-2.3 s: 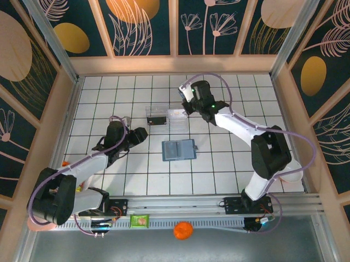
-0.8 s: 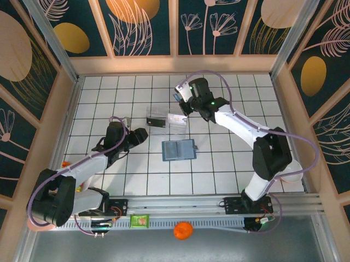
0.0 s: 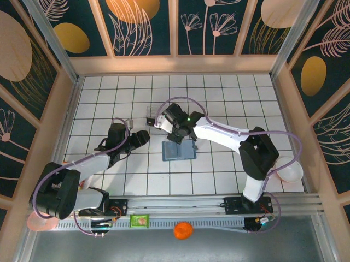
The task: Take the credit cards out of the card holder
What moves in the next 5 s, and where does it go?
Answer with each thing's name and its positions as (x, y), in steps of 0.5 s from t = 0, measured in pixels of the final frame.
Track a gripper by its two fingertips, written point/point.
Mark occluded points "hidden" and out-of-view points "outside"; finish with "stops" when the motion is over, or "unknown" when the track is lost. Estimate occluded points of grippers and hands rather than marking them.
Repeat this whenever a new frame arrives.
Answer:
robot's left gripper: (142, 138)/(149, 135) (143, 138)/(149, 135) (143, 139)/(149, 135) (143, 139)/(149, 135) (143, 139)/(149, 135) (142, 139)/(149, 135) (142, 138)/(149, 135) (142, 139)/(149, 135) (136, 134)/(148, 128) (132, 135)/(146, 129) (132, 136)/(145, 129)
robot's right gripper: (173, 133)/(173, 133) (173, 128)/(173, 128) (174, 131)/(174, 131) (174, 132)/(174, 132) (173, 135)/(174, 134) (174, 135)/(174, 134) (176, 132)/(177, 130) (174, 127)/(178, 121) (171, 133)/(172, 133) (174, 142)/(174, 142) (179, 131)/(179, 131)

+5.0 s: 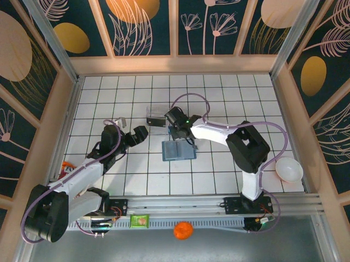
robot's left gripper: (132, 136)/(145, 129) (132, 137)/(145, 131) (134, 142)/(147, 135) (135, 143)/(147, 137) (141, 144)/(151, 139) (159, 151)/(161, 150) (165, 154)/(165, 154) (166, 153)/(166, 153) (173, 156)/(176, 155) (185, 162)/(187, 162) (169, 147)/(172, 147)
robot's right gripper: (179, 131)/(179, 131) (177, 128)/(180, 127) (166, 151)/(172, 147) (165, 154)/(169, 152) (167, 152)/(167, 152) (169, 152)/(169, 152) (167, 153)/(167, 153) (174, 152)/(182, 150) (181, 146)/(188, 145) (190, 144)/(192, 144) (183, 151)/(184, 151)

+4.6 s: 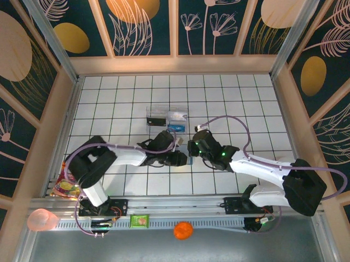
robot's left gripper: (183, 162)/(187, 162) (166, 150)/(170, 150) (165, 150)/(168, 150) (166, 152)/(169, 152) (166, 153)/(168, 153) (165, 153)/(168, 153) (166, 153)/(168, 153) (159, 151)/(167, 151) (150, 147)/(161, 147) stops
robot's right gripper: (190, 144)/(192, 144) (183, 153)/(183, 153) (182, 154)/(185, 154) (172, 150)/(177, 150) (171, 151)/(175, 151) (171, 151)/(176, 152) (177, 150)/(181, 150) (172, 155)/(176, 155) (171, 155)/(174, 155) (173, 155)/(177, 155) (175, 151)/(180, 151)

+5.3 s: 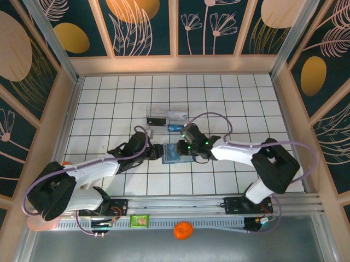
robot's left gripper: (153, 149)/(162, 149) (165, 152)/(169, 152) (166, 153)/(168, 153) (166, 153)/(167, 153) (166, 153)/(167, 153) (167, 152)/(168, 152) (165, 151)/(169, 151) (167, 154)/(170, 154) stops
robot's right gripper: (179, 148)/(182, 148) (176, 148)/(179, 148) (175, 151)/(178, 151) (176, 152)/(180, 153) (178, 153)/(178, 153) (184, 153)/(184, 153) (177, 155)/(177, 155) stops

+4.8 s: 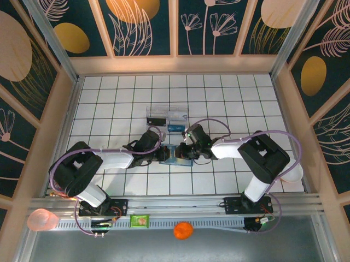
blue credit card: (172, 154) (173, 154) (174, 154) (176, 152) (180, 148) (183, 144) (190, 128) (198, 104) (180, 109) (178, 118) (176, 126)
robot's left gripper: (169, 153)/(169, 153) (169, 153)/(169, 153) (168, 153)/(168, 153) (168, 153)/(168, 153) (168, 153)/(168, 153) (168, 153)/(168, 153) (166, 147)/(168, 147) (164, 143)/(167, 143) (158, 140)/(161, 139) (147, 137)/(153, 135) (145, 137)/(152, 135)
robot's right gripper: (175, 155)/(176, 155) (178, 154)/(178, 154) (179, 152)/(183, 153) (178, 153)/(182, 154) (178, 153)/(179, 153) (187, 148)/(187, 148) (191, 129)/(191, 129) (200, 109)/(200, 109) (185, 111)/(186, 111) (178, 123)/(178, 123) (178, 123)/(178, 123)

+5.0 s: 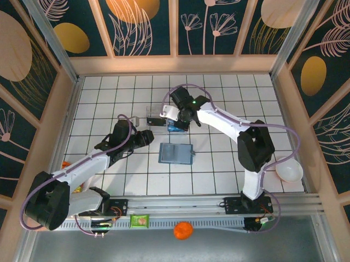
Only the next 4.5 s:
robot's left gripper: (145, 137)/(152, 135) (145, 138)/(151, 136) (145, 138)/(151, 136) (145, 138)/(151, 136) (145, 139)/(151, 137) (143, 143)/(152, 139) (142, 143)/(151, 140) (142, 142)/(151, 139) stops
robot's right gripper: (178, 123)/(178, 122) (176, 127)/(176, 127) (178, 129)/(178, 128) (178, 128)/(178, 126) (172, 112)/(174, 108) (174, 128)/(175, 128) (176, 142)/(176, 142) (174, 131)/(174, 131) (175, 129)/(175, 129) (166, 148)/(171, 145)

